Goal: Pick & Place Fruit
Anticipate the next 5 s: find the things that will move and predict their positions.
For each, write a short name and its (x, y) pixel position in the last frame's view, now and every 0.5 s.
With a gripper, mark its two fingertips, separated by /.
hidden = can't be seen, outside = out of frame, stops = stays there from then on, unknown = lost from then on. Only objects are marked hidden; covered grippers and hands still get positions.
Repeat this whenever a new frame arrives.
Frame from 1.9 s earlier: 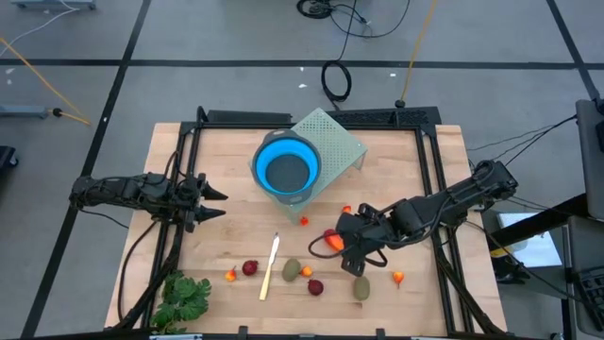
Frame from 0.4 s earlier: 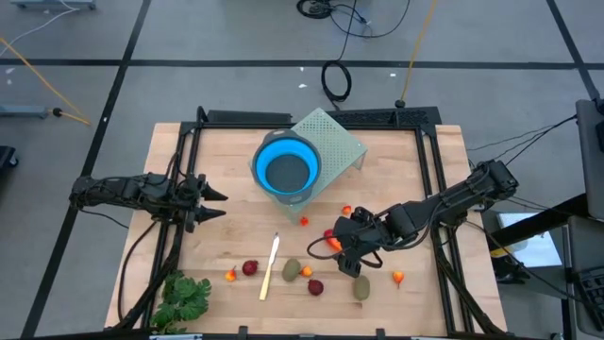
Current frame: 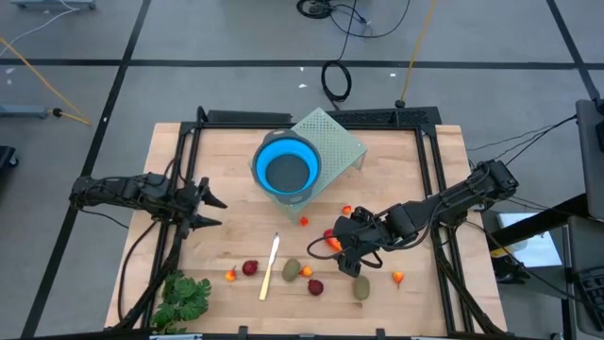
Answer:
red-orange mango: (335, 242) (335, 242) (335, 241) (336, 241) (336, 241) (336, 241) (336, 241) (336, 241) (330, 240) (323, 225) (317, 207)
left gripper: (227, 207)/(222, 223) (229, 198)/(226, 215) (237, 203)/(234, 220) stops
right gripper: (339, 232)/(338, 255) (339, 232)/(337, 255) (340, 230)/(335, 253) (340, 230)/(336, 253) (341, 231)/(337, 253) (341, 231)/(334, 252) (340, 232)/(334, 252) (340, 232)/(334, 251) (335, 232)/(328, 252) (328, 217)/(320, 238) (320, 200)/(312, 221)

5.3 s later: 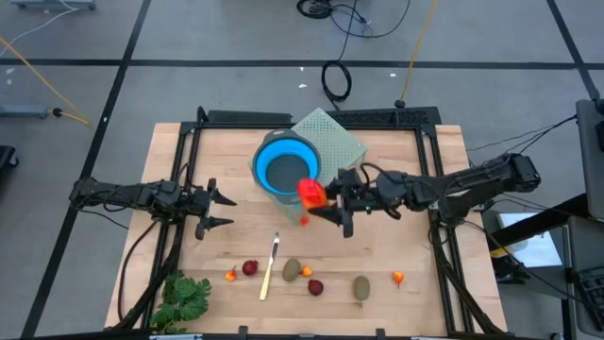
red-orange mango: (313, 195) (312, 174) (313, 172) (314, 172) (315, 178) (327, 195) (352, 205) (352, 205) (327, 192) (317, 179) (318, 167)
left gripper: (237, 204)/(234, 221) (237, 203)/(233, 219) (234, 197)/(228, 211) (226, 190)/(217, 203) (226, 191)/(217, 203) (226, 191)/(218, 204) (227, 191)/(219, 205) (228, 192)/(220, 205) (229, 188)/(223, 202) (229, 181)/(226, 195) (231, 171)/(231, 186)
right gripper: (315, 189)/(308, 211) (312, 167)/(307, 187) (314, 162)/(311, 184) (315, 160)/(311, 183) (316, 169)/(310, 192) (330, 185)/(327, 210) (349, 192)/(357, 223) (349, 193)/(358, 223) (329, 183)/(327, 207) (319, 172)/(314, 192) (319, 160)/(313, 179)

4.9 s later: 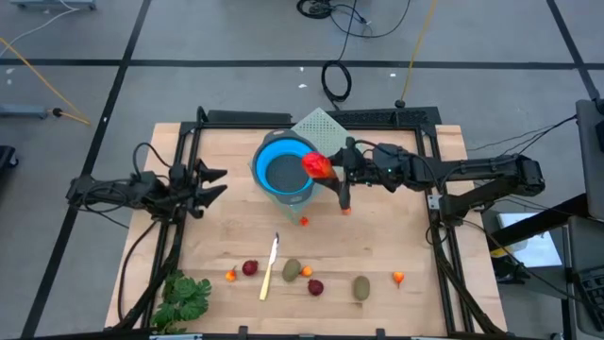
left gripper: (227, 171)/(227, 186) (245, 170)/(248, 187) (260, 169)/(265, 187) (273, 166)/(278, 185) (282, 160)/(286, 179) (287, 155)/(290, 178) (299, 154)/(302, 182) (311, 151)/(313, 180) (316, 152)/(318, 182) (316, 155)/(318, 179) (315, 157)/(320, 176)

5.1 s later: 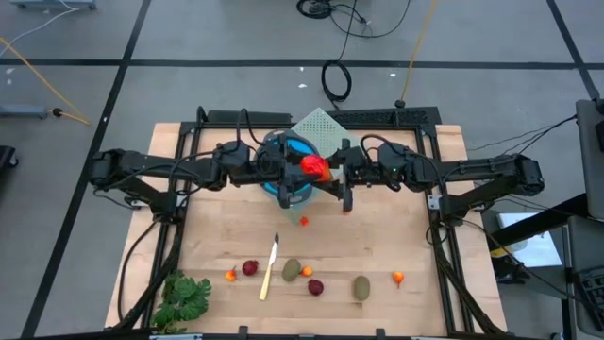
red-orange mango: (315, 168) (315, 170) (315, 171) (306, 164) (281, 144) (278, 147) (277, 148) (276, 148) (273, 148) (274, 147) (280, 147)
left gripper: (315, 158)/(320, 176) (316, 159)/(322, 177) (316, 159)/(322, 177) (307, 153)/(312, 171) (281, 133)/(288, 148) (279, 137)/(286, 151) (277, 138)/(286, 152) (277, 136)/(283, 154) (276, 134)/(276, 158) (277, 136)/(275, 158) (281, 139)/(279, 160)
right gripper: (317, 162)/(311, 183) (317, 162)/(311, 187) (317, 162)/(311, 189) (317, 160)/(311, 183) (318, 162)/(317, 185) (325, 164)/(325, 178) (329, 167)/(329, 172) stops

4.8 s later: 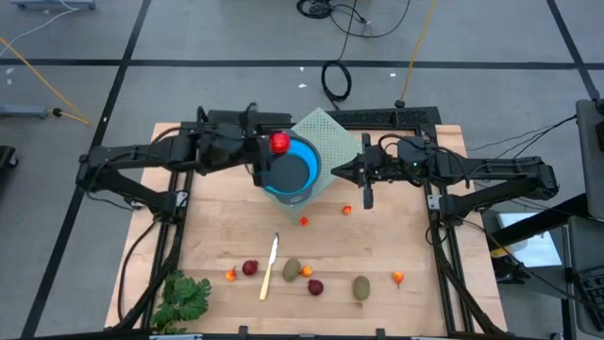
red-orange mango: (277, 145) (286, 150) (285, 154) (285, 158) (286, 159) (285, 159) (285, 159) (285, 162) stops
left gripper: (278, 138)/(277, 158) (285, 142)/(282, 162) (285, 145)/(283, 167) (285, 148)/(285, 170) (285, 150)/(286, 171) (284, 149)/(285, 170) (284, 149)/(285, 170) stops
right gripper: (330, 170)/(330, 173) (330, 171)/(330, 173) (347, 172)/(347, 175) (361, 174)/(361, 176) (366, 176)/(366, 178) stops

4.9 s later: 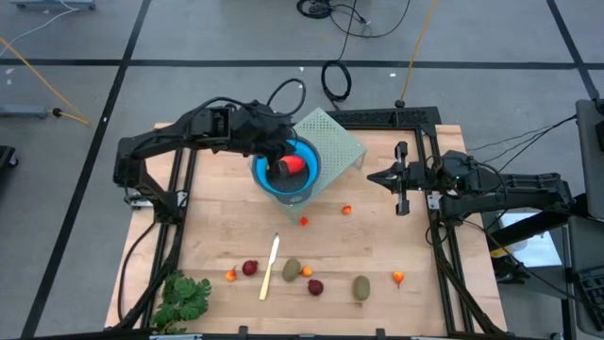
left gripper: (287, 149)/(283, 175) (286, 154)/(283, 169) (283, 167)/(282, 172) (274, 181)/(273, 183) (260, 191)/(260, 193) (248, 197)/(248, 199) (240, 205)/(240, 206) (234, 213)/(234, 215) (227, 220)/(227, 223) (223, 222)/(222, 225) (223, 223)/(223, 225)
right gripper: (366, 176)/(366, 178) (366, 177)/(366, 178) (365, 177)/(365, 179) (361, 186)/(361, 188) (354, 200)/(354, 203) (348, 219)/(349, 221) (343, 238)/(344, 240) (339, 260)/(339, 263) (339, 276)/(340, 279) (350, 279)/(351, 286) (355, 277)/(356, 292)

